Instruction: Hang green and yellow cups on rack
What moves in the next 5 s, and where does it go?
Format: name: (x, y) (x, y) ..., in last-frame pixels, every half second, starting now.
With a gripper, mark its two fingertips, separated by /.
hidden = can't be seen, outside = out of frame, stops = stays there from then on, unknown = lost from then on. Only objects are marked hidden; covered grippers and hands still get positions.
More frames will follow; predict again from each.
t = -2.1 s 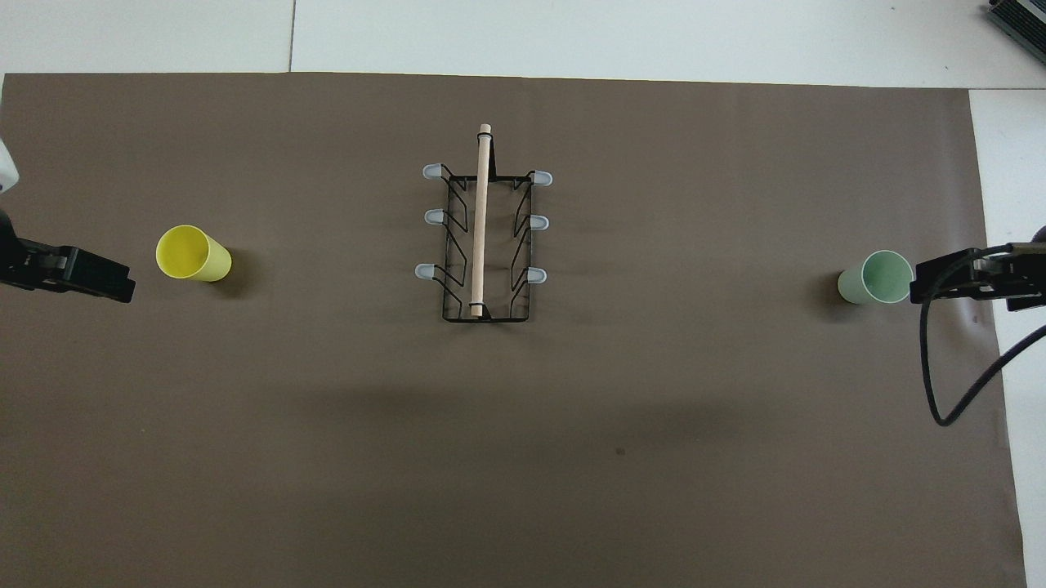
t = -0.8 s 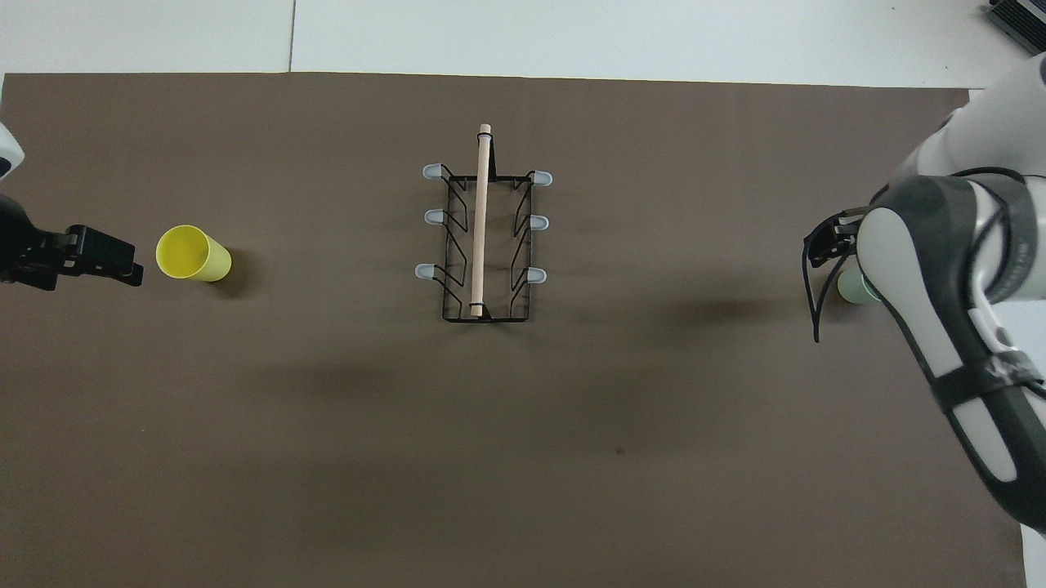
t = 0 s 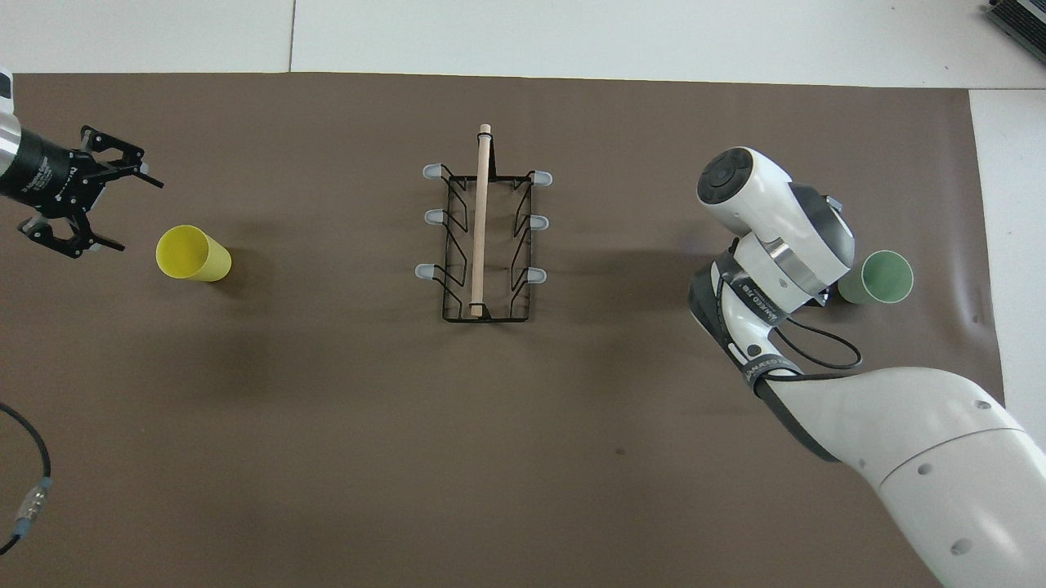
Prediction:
yellow cup: (193, 255) (193, 255) (193, 255) (193, 255) (193, 255) (193, 254) (192, 249) (185, 231) (230, 221) (308, 231) (381, 222)
green cup: (874, 278) (874, 278) (874, 278) (874, 278) (872, 271) (845, 256) hidden (707, 206) (656, 194) (623, 201) (579, 224)
robot's left gripper: (152, 183)/(118, 242) (108, 166)/(106, 227) (138, 211)/(141, 264) (169, 232)/(177, 285) (191, 238)/(207, 289) (209, 236)/(223, 283) (201, 227)/(213, 264) (196, 201)/(202, 243) (238, 186)/(225, 228) (316, 192)/(282, 222) (387, 182)/(347, 206)
robot's right gripper: (842, 235)/(833, 290) (846, 244)/(851, 300) (860, 248)/(867, 304) (876, 251)/(882, 305) (875, 249)/(877, 291) (838, 234)/(822, 276) (803, 228)/(776, 267) (719, 199)/(688, 233) (660, 186)/(636, 223) (624, 188)/(597, 227) (578, 207)/(547, 243)

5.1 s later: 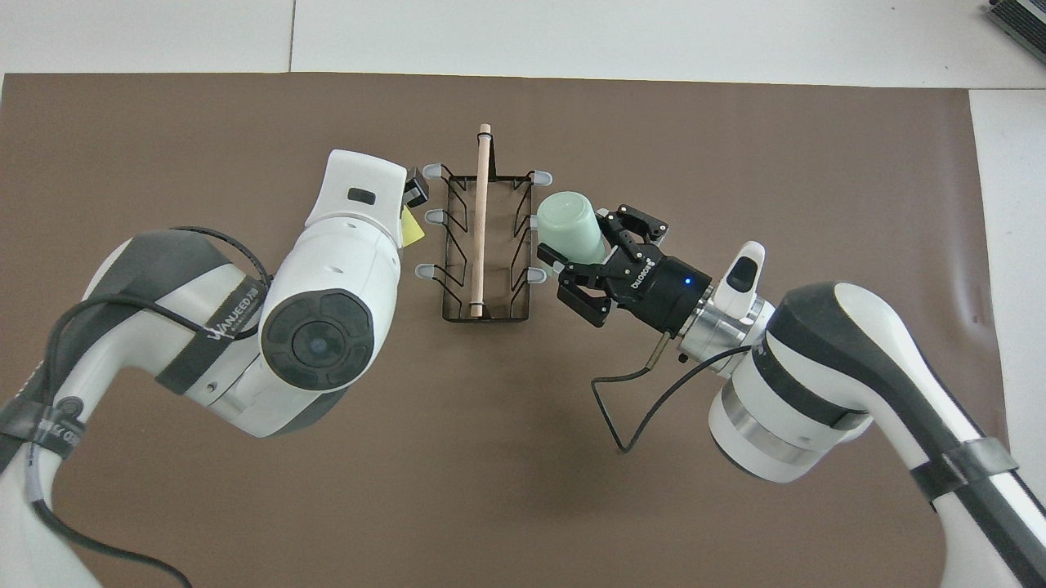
yellow cup: (394, 220) (381, 199) (396, 226) (411, 253) (429, 271) (437, 275) stops
green cup: (570, 229) (546, 250) (542, 255) (539, 260) (534, 270) (533, 279) stops
robot's left gripper: (393, 182)/(353, 205) (396, 174)/(357, 199) (419, 212)/(381, 233) (424, 228)/(387, 252) (436, 227)/(380, 263) (425, 215)/(367, 252) (369, 181)/(298, 204) (272, 178)/(193, 188) (165, 205)/(82, 209) (126, 243)/(42, 237) (122, 279)/(35, 267)
robot's right gripper: (570, 212)/(540, 249) (544, 234)/(516, 269) (547, 226)/(520, 265) (540, 234)/(513, 272) (532, 251)/(507, 287) (543, 253)/(511, 301) (549, 247)/(515, 297) (616, 228)/(581, 281) (729, 208)/(702, 269) (825, 198)/(805, 260) (870, 178)/(845, 240)

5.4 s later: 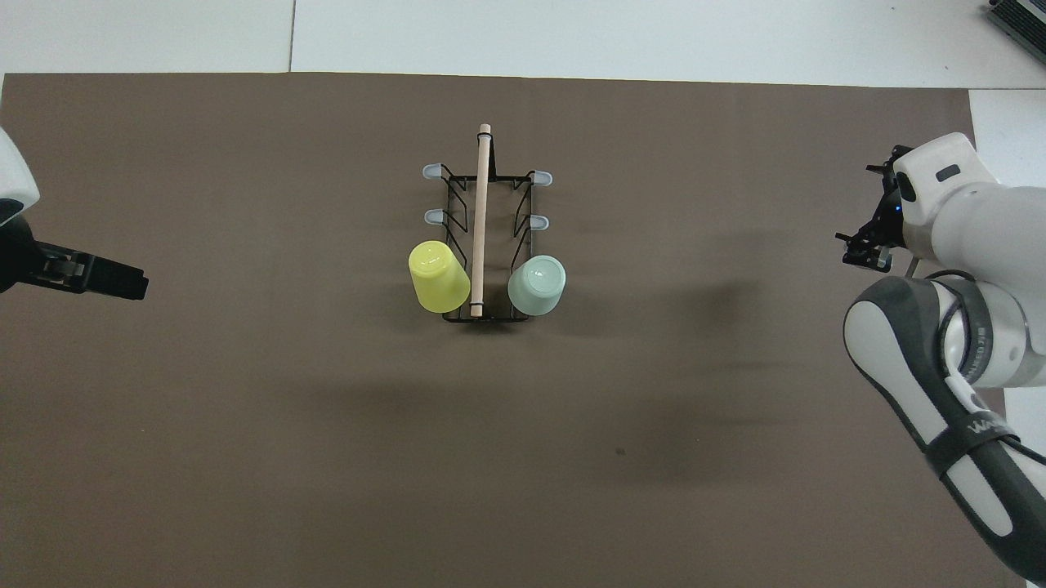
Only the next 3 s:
robot's right gripper: (874, 171)/(845, 233) (882, 200)/(823, 246) (944, 241)/(862, 260) (1004, 298)/(919, 303) (1006, 295)/(917, 300) (979, 283)/(891, 288) (988, 291)/(899, 294)

